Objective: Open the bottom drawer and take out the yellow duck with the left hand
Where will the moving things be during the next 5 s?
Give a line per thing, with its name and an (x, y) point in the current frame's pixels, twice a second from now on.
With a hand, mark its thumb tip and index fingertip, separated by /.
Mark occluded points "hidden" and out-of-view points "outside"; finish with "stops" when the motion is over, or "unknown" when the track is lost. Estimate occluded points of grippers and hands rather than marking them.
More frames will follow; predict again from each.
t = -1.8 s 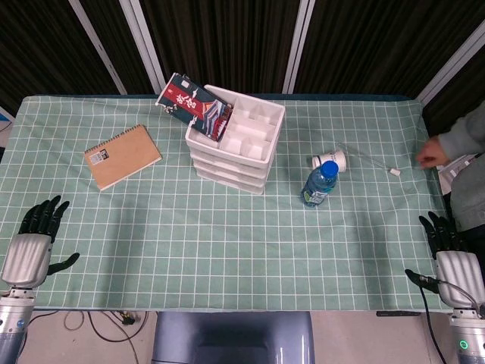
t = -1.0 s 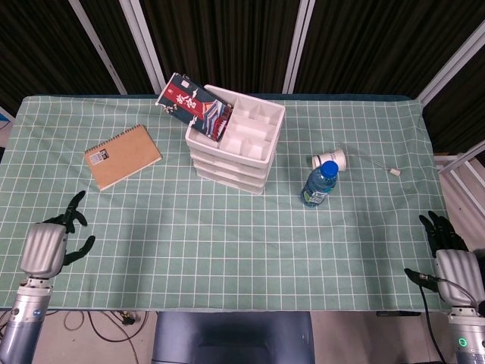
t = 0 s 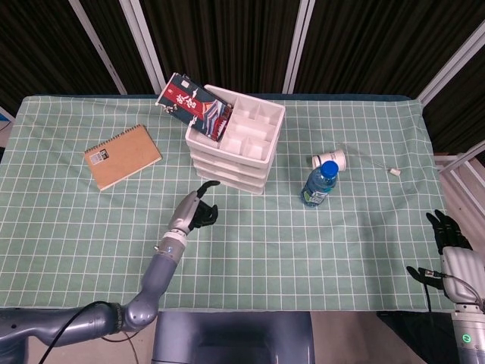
left robot hand: (215, 206)/(220, 183) (228, 196)/(231, 177) (231, 194)/(235, 177) (235, 193)/(239, 178) (234, 195)/(241, 182) (227, 199)/(236, 188) (220, 198)/(230, 186) (219, 189)/(229, 177) (221, 186)/(231, 174) stops

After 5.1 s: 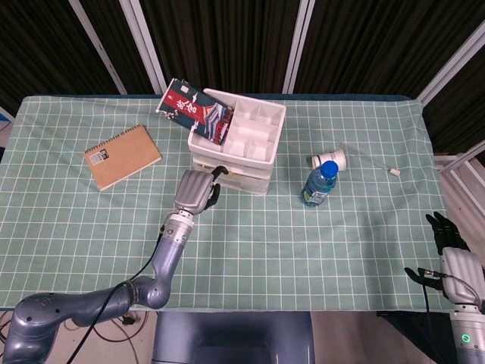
clear plastic drawer: (233, 174) (230, 180) (225, 188) (220, 196) (216, 203) stops
yellow duck: (230, 174) (227, 182) (222, 190) (218, 198) (215, 206) (215, 206) (215, 206) hidden hidden hidden hidden
brass bell keyring: (204, 168) hidden hidden (190, 194) (188, 199) hidden hidden hidden hidden hidden hidden
left robot hand: (218, 184)/(227, 173) (214, 186)/(219, 183) (208, 193)/(214, 190) (203, 202)/(208, 200) (199, 212)/(204, 210) (205, 212)/(213, 200) (216, 210)/(227, 195) (226, 208)/(240, 201) (225, 208)/(241, 202) (222, 208)/(242, 206) (221, 208)/(239, 206)

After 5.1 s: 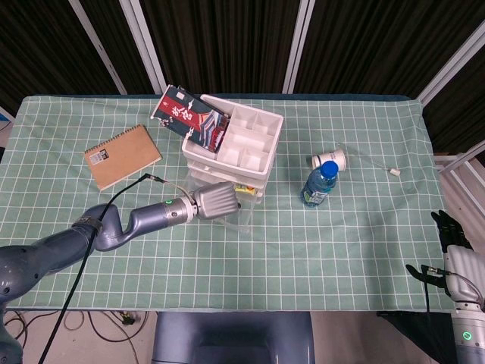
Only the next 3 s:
left robot hand: (221, 208)/(238, 206) (228, 201)/(244, 198) (208, 207)/(223, 203) (161, 227)/(175, 221) (151, 238)/(163, 232) (154, 246)/(172, 232) (134, 244)/(155, 207)

